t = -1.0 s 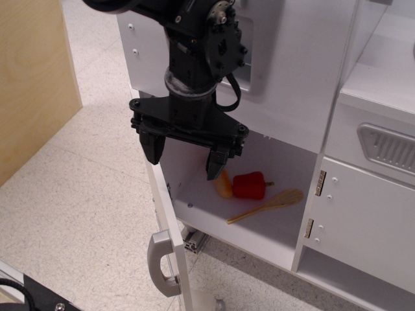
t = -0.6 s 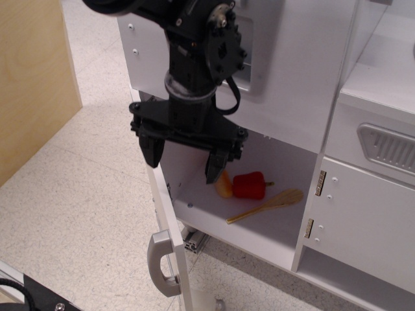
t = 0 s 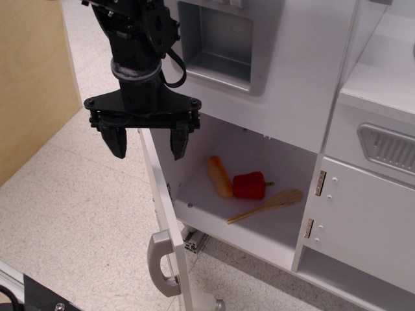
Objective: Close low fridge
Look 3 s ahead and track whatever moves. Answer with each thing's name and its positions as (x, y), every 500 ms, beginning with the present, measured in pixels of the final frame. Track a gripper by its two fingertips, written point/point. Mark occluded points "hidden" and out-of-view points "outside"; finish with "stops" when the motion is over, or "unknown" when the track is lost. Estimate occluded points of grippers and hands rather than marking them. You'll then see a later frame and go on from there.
white fridge door with silver handle: (166, 225) (166, 225) (166, 225) (183, 218) (202, 209) (214, 197) (223, 187)
black robot gripper: (121, 158)/(178, 159) (94, 167)/(149, 166) (78, 192)/(130, 194) (118, 200)/(167, 203) (158, 211)/(206, 214) (180, 204)/(226, 205) (199, 194)/(243, 193)

